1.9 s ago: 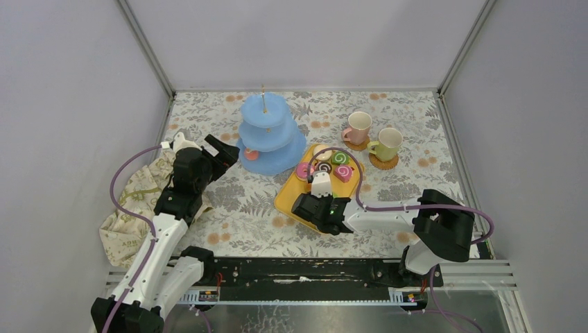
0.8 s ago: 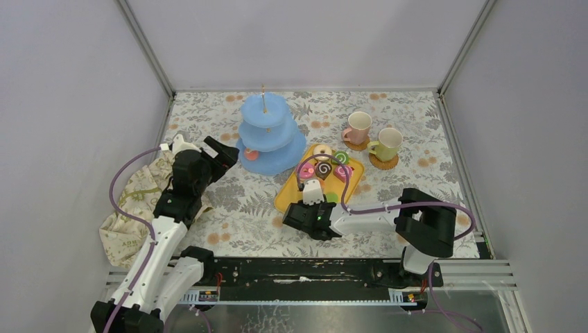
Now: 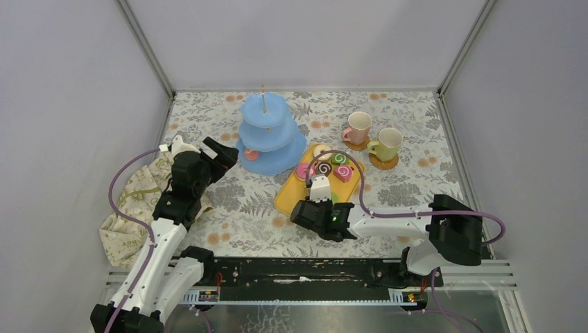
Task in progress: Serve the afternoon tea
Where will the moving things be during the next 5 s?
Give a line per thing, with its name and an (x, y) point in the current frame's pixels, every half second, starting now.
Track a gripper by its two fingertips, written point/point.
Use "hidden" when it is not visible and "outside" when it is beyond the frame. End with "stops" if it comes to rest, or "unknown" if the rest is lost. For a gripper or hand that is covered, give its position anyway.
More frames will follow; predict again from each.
robot's right gripper: (314, 215)/(321, 214) (316, 219)/(322, 218) (315, 218)/(321, 217) (318, 222)/(324, 221) (314, 223)/(319, 222) (313, 227)/(317, 229) (310, 221)/(312, 224) (306, 210)/(306, 214) stops

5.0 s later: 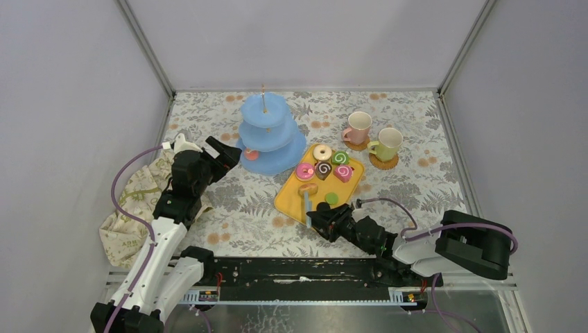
golden oblong pastry: (308, 190) (308, 190) (308, 190) (308, 190) (308, 190) (307, 190) (308, 188) (305, 183) (291, 178) (277, 171) (286, 166)
light blue tongs: (308, 209) (310, 206) (309, 204) (308, 202) (308, 200) (308, 198) (308, 197) (304, 195) (290, 194) (279, 189) (288, 184)
robot's right gripper: (308, 212)/(307, 218) (310, 207)/(309, 213) (310, 207)/(309, 213) (308, 203)/(307, 210) (307, 202)/(306, 208) (309, 199)/(309, 205) (308, 202)/(308, 202) (310, 203)/(310, 203) (289, 197)/(289, 197) (279, 191)/(279, 191) (287, 185)/(287, 185)

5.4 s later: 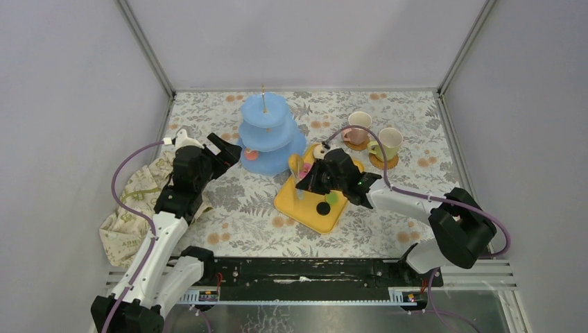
golden oblong pastry: (296, 162) (299, 155) (296, 149) (295, 147) (293, 143) (292, 140) hidden hidden hidden hidden hidden
light blue tongs: (298, 180) (300, 172) (297, 165) (295, 160) (293, 155) (292, 150) (290, 146) (288, 142) (289, 142) (289, 143) (293, 145)
robot's right gripper: (298, 186)/(298, 186) (303, 178)/(303, 178) (298, 170)/(298, 170) (297, 166)/(297, 166) (294, 162)/(294, 162) (292, 153)/(292, 153) (290, 152)/(290, 152) (286, 146)/(288, 147) (285, 146)/(289, 149) (288, 148)/(293, 150) (290, 149)/(295, 152)

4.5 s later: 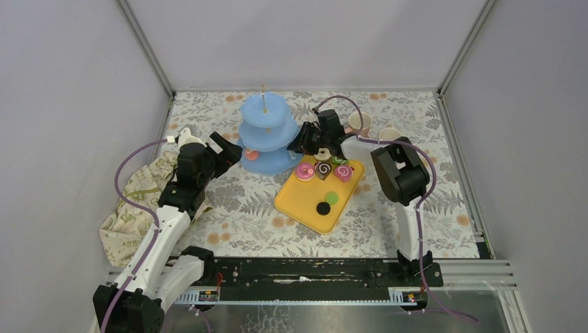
light blue tongs: (289, 143) (293, 145) (296, 148) (299, 150) (302, 152) (302, 150) (299, 144) (295, 142) (290, 141) (289, 141) (294, 144)
robot's right gripper: (288, 148)/(293, 150) (290, 149)/(295, 152) (295, 152)/(298, 154) (299, 154)/(302, 155) (301, 156)/(304, 157) (302, 155)/(305, 156) (298, 150)/(301, 151) (294, 147)/(297, 148) (288, 148)/(292, 149) (287, 146)/(290, 147) (291, 150)/(294, 151)

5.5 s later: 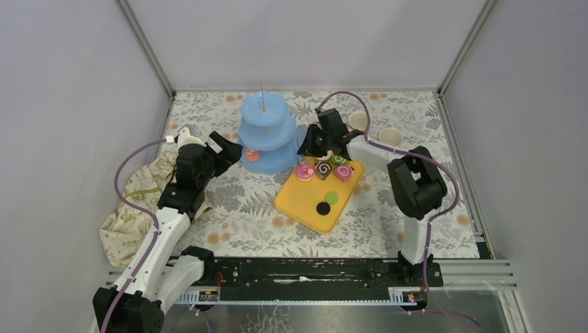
light blue tongs: (299, 148) (302, 185) (300, 206) (296, 206) (295, 204) hidden hidden hidden hidden hidden hidden
robot's right gripper: (298, 153)/(301, 154) (304, 193)/(307, 193) (300, 213)/(303, 213) (297, 214)/(301, 214) (294, 211)/(300, 211) (294, 211)/(304, 209) (295, 210)/(304, 208) (296, 210)/(304, 209) (303, 210)/(311, 209) (310, 206)/(318, 205) (320, 198)/(328, 198)

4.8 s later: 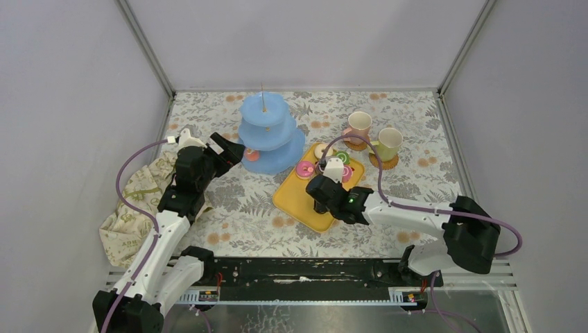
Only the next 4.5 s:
robot's right gripper: (316, 198)/(324, 198) (326, 196)/(334, 196) (324, 197)/(332, 197) (321, 194)/(330, 194) (319, 191)/(328, 192) (319, 187)/(326, 188) (323, 188)/(328, 188) (325, 189)/(330, 189) (319, 192)/(324, 192) (312, 187)/(317, 187)

